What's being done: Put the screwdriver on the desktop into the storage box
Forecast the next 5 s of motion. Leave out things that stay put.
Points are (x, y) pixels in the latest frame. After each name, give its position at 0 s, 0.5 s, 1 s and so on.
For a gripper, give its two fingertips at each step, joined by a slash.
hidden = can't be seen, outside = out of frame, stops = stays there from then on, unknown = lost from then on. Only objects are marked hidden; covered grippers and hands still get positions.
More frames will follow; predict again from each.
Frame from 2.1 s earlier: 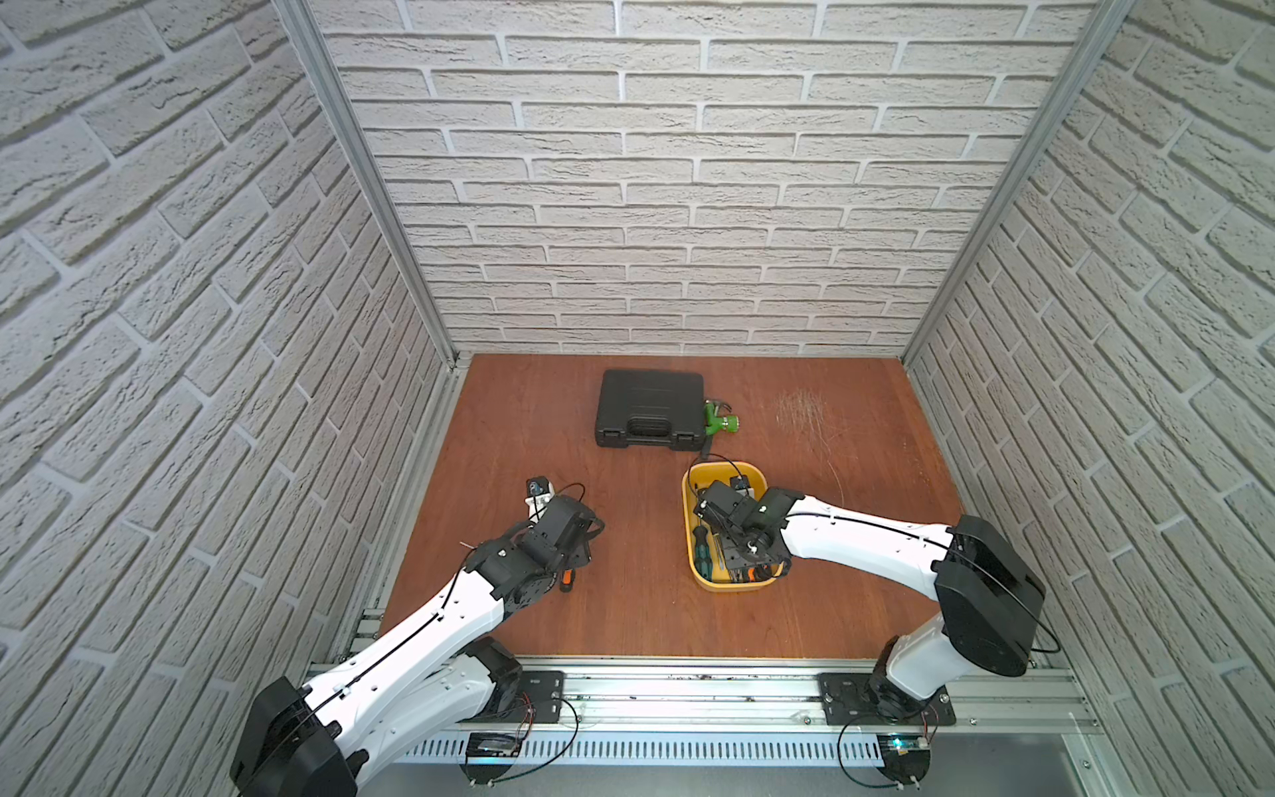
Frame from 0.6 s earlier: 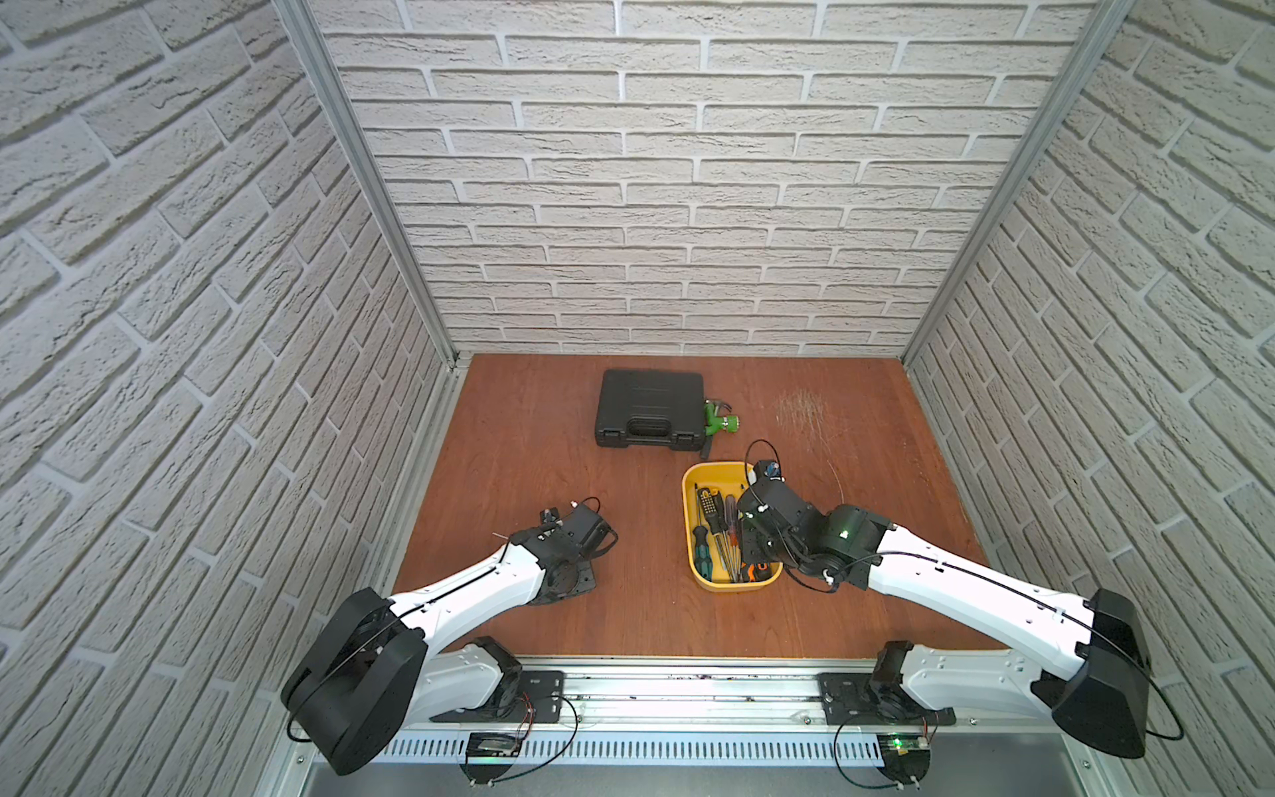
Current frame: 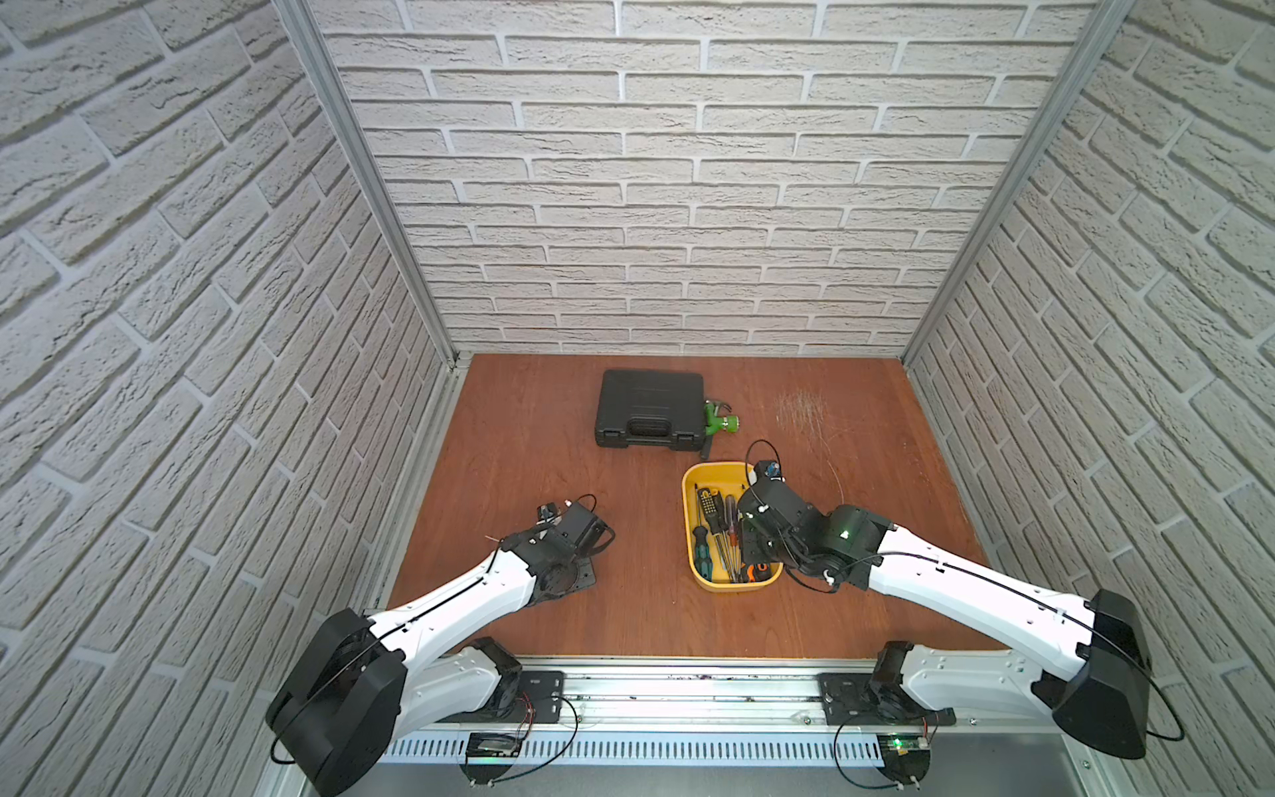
orange-handled screwdriver: hidden (570, 514) (578, 509) (591, 500) (605, 496) (649, 499) (673, 506) (675, 504) (677, 504) (676, 503) (694, 506)
robot's left gripper: (563, 578)/(578, 573) (566, 562)/(581, 556) (577, 548)/(591, 542) (596, 538)/(607, 532) (611, 532)/(622, 527) (649, 534)/(660, 533) (668, 545)/(679, 547) (671, 543)/(682, 546) (672, 541)/(683, 545) (672, 543)/(683, 547) (653, 540)/(692, 556)
robot's right gripper: (739, 534)/(754, 533) (738, 533)/(752, 532) (733, 533)/(747, 533) (713, 539)/(725, 538) (689, 544)/(701, 542) (691, 536)/(704, 534) (674, 521)/(690, 519) (668, 522)/(684, 521) (664, 524)/(679, 523) (663, 524)/(672, 523) (675, 519)/(684, 518)

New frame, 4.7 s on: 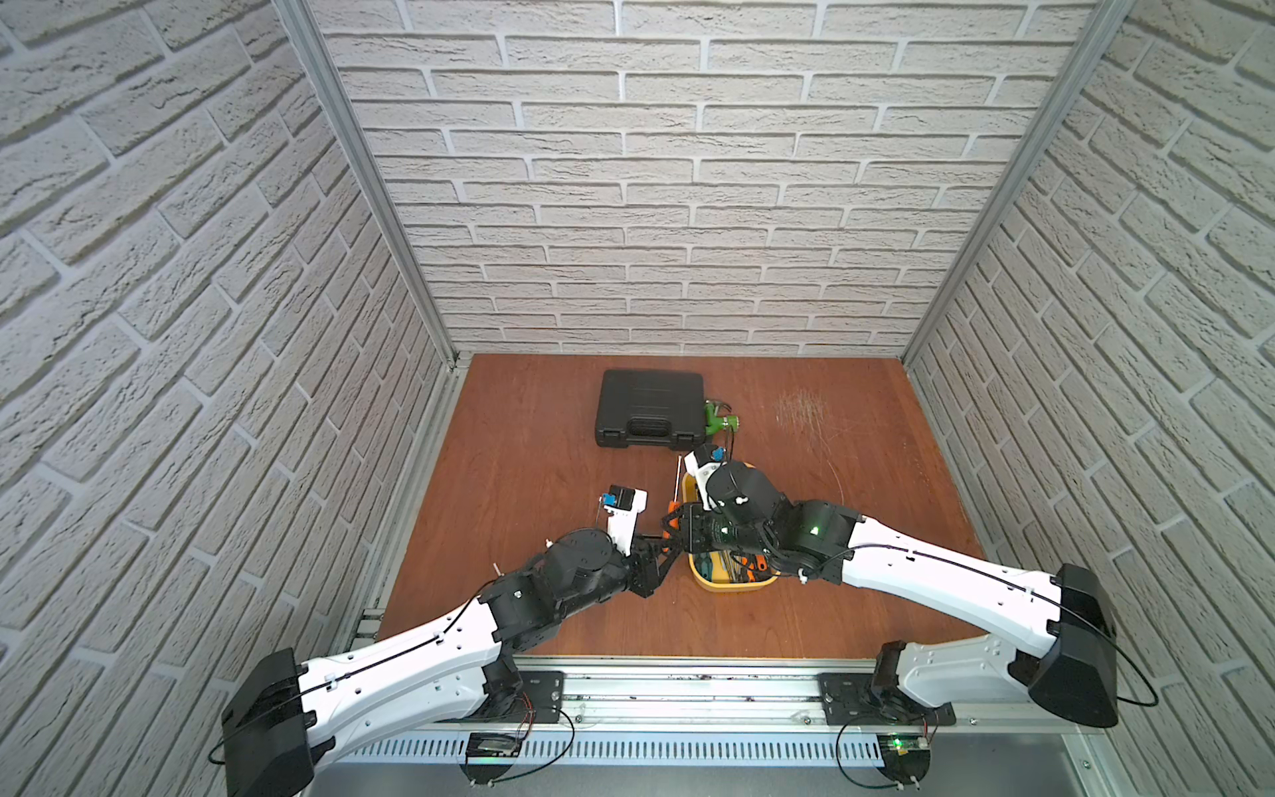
orange-handled screwdriver: (675, 502) (707, 508) (724, 517) (728, 518) (728, 514) (726, 512) (720, 525) (716, 536) stops
robot's left gripper: (670, 542)/(684, 547) (640, 536)/(683, 551) (577, 518)/(630, 521) (571, 522)/(625, 526) (529, 522)/(584, 513) (533, 530)/(586, 522) (545, 527)/(596, 521) (546, 532)/(596, 524) (555, 534)/(604, 526) stops
robot's right gripper: (662, 524)/(671, 523) (693, 512)/(702, 512) (721, 516)/(731, 516) (725, 511)/(735, 510) (727, 509)/(738, 509) (727, 511)/(738, 510) (715, 518)/(725, 517) (706, 534)/(716, 532) (707, 544)/(717, 542) stops

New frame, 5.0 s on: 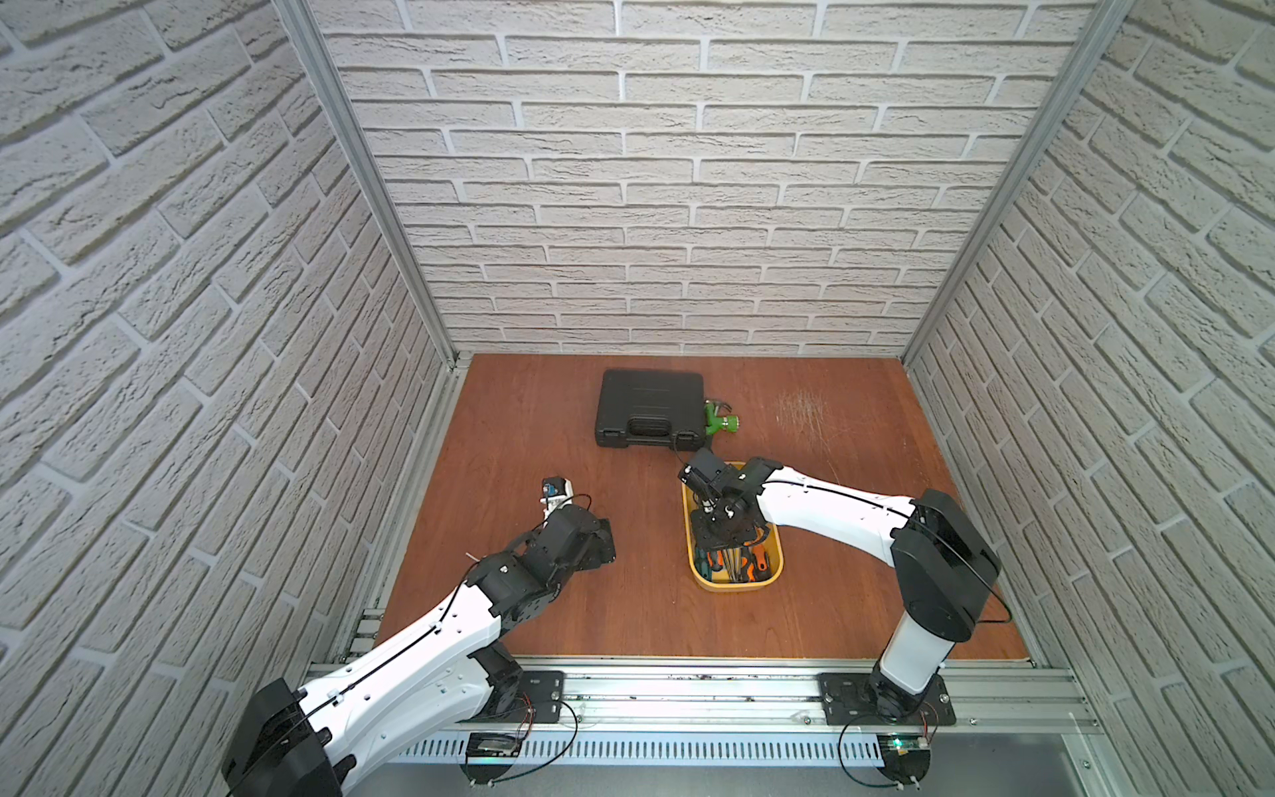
robot's right gripper: (705, 544)/(714, 543) (709, 543)/(719, 542) (707, 541)/(716, 540) (701, 543)/(713, 541) (695, 535)/(722, 531) (719, 522)/(726, 521) (703, 533)/(706, 533) (703, 534)/(706, 534) (709, 524)/(718, 523) (710, 524)/(719, 523) (717, 508)/(726, 507)

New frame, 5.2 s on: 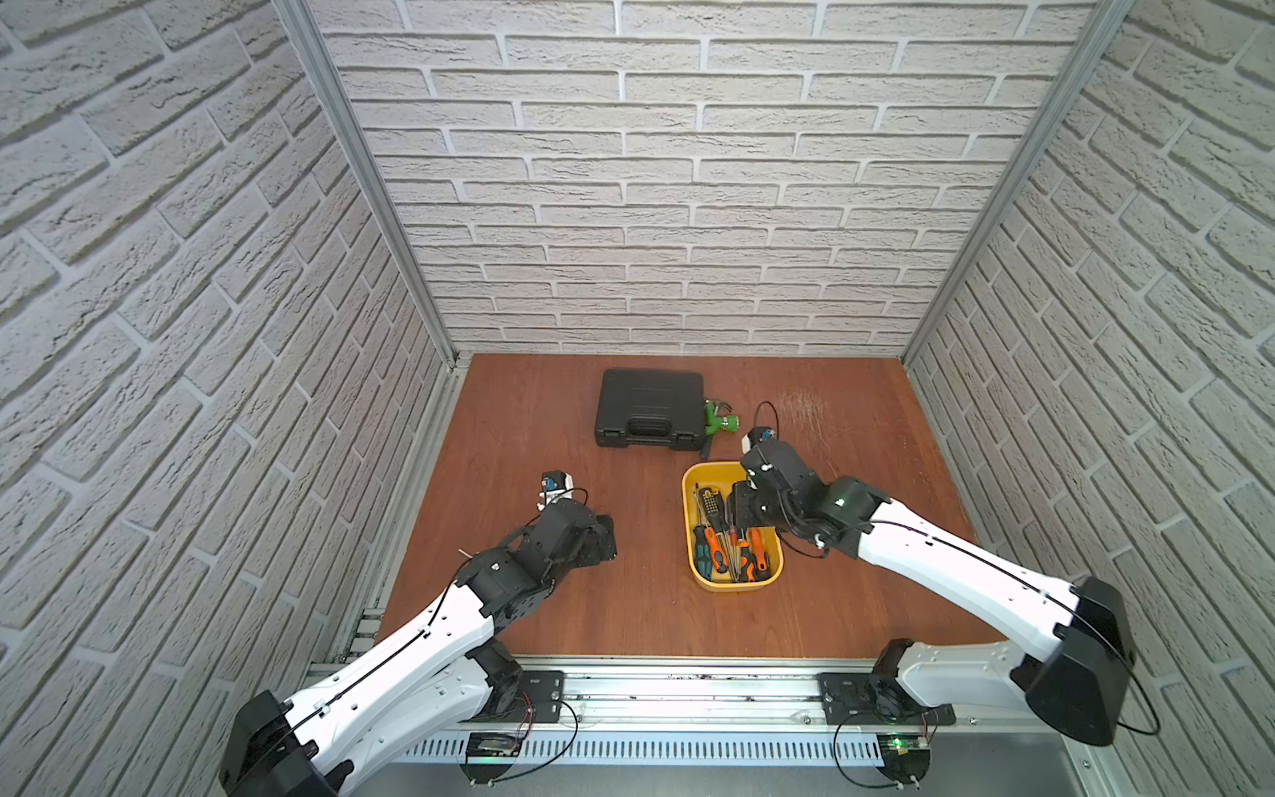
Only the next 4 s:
robot's left gripper: (560, 530)/(611, 523) (533, 485)/(589, 477) (430, 480)/(480, 449) (431, 485)/(481, 471) (448, 476)/(497, 463) (476, 471)/(525, 467) stops
robot's right gripper: (731, 498)/(741, 498) (779, 494)/(811, 496) (804, 485)/(855, 495) (847, 446)/(898, 464) (821, 466)/(869, 471) stops

